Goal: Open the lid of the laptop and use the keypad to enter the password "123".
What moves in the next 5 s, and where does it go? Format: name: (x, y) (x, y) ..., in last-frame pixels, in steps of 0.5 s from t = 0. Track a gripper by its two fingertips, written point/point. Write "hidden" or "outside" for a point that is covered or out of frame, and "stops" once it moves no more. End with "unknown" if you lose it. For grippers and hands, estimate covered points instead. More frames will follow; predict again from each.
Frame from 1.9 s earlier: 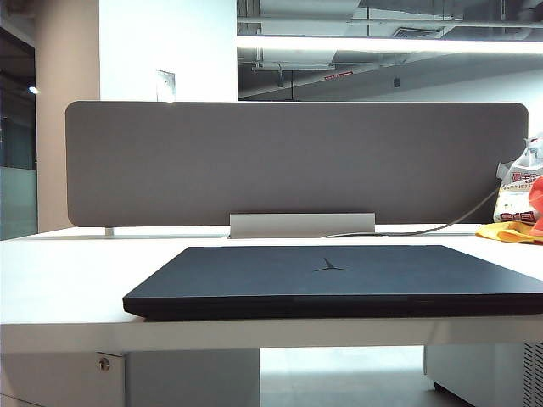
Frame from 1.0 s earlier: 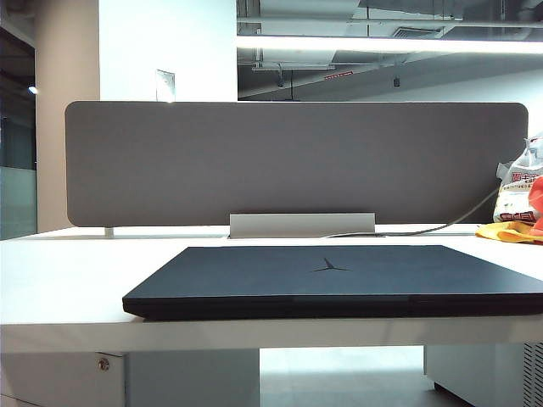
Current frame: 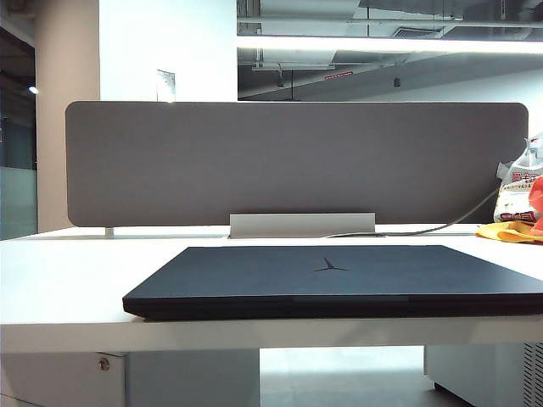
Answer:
robot's right gripper: outside (538, 82)/(540, 84) (465, 119)/(483, 142) (389, 173)/(443, 233) (382, 203)/(428, 268) (325, 255)/(363, 322) (322, 265)/(347, 312) (320, 262)/(326, 273) (316, 203)/(317, 206) (353, 270)/(363, 293) (337, 276)/(353, 308)

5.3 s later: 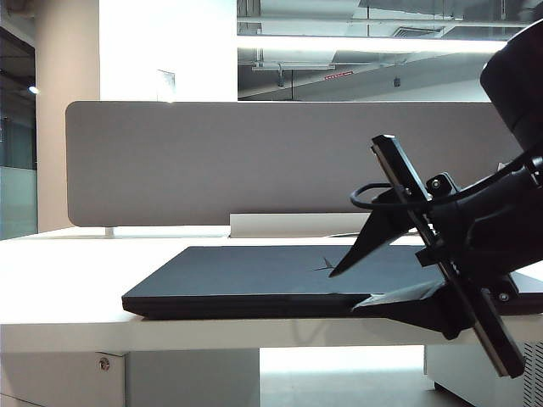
black laptop: (332, 282) (331, 255) (331, 224) (331, 201) (332, 205) (332, 205) (332, 205) (331, 203) (330, 199) stops
robot's right gripper: (336, 273)/(351, 305) (312, 247)/(320, 262) (330, 174)/(333, 182) (311, 89)/(315, 96) (335, 73)/(336, 75) (400, 156)/(402, 156) (382, 139)/(384, 140) (393, 140)/(395, 140) (375, 126)/(377, 127) (371, 109)/(373, 109) (366, 116)/(367, 116)

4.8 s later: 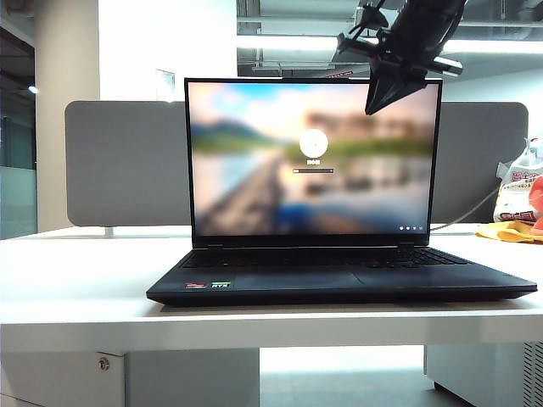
robot's right gripper: (368, 111)/(370, 111) (362, 118)/(363, 118) (358, 110)/(360, 111) (373, 156)/(374, 157) (416, 238)/(418, 238) (406, 232)/(408, 232) (406, 247)/(408, 247) (412, 217)/(414, 217) (426, 253)/(428, 253) (423, 259)/(425, 259) (440, 247)/(442, 247)

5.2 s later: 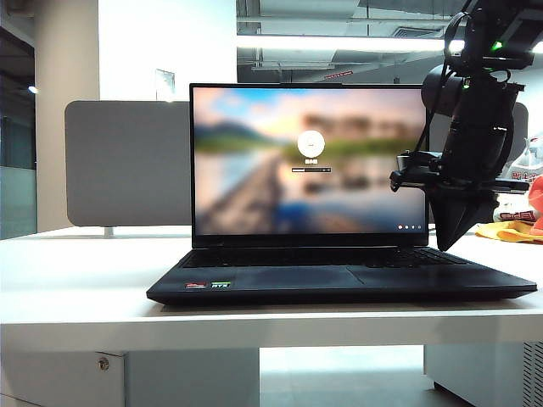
robot's right gripper: (440, 248)/(442, 248) (440, 255)/(442, 256) (439, 258)/(441, 259) (430, 197)/(432, 197) (449, 103)/(451, 103) outside outside outside stops

